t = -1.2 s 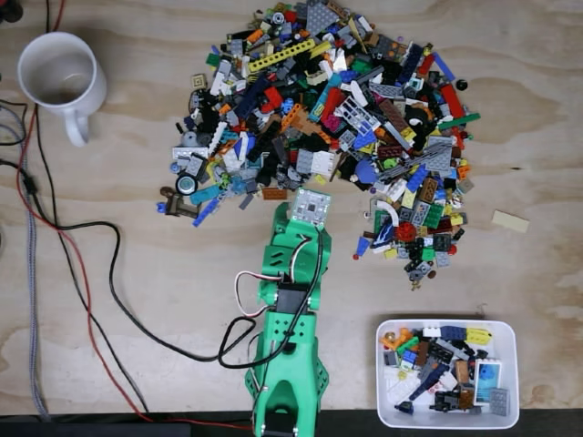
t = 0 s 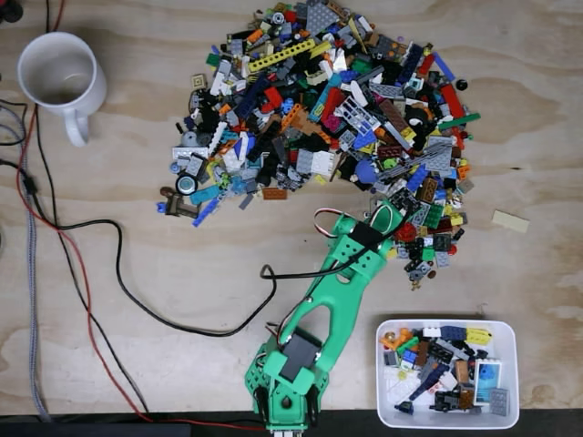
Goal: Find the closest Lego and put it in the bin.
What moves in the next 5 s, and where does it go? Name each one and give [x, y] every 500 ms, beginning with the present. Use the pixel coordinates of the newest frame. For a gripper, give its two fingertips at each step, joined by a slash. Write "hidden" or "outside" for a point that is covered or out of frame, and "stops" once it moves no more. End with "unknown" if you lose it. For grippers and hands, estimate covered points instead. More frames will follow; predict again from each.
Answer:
gripper: [350, 275]/[342, 264] [347, 274]/[340, 264] [356, 266]/[349, 255] [362, 266]/[355, 254] [368, 266]/[366, 260] [356, 265]/[352, 257] [359, 275]/[354, 263] [359, 270]/[356, 262] [357, 269]/[356, 265] [379, 252]/[377, 249] [439, 325]/[439, 320]

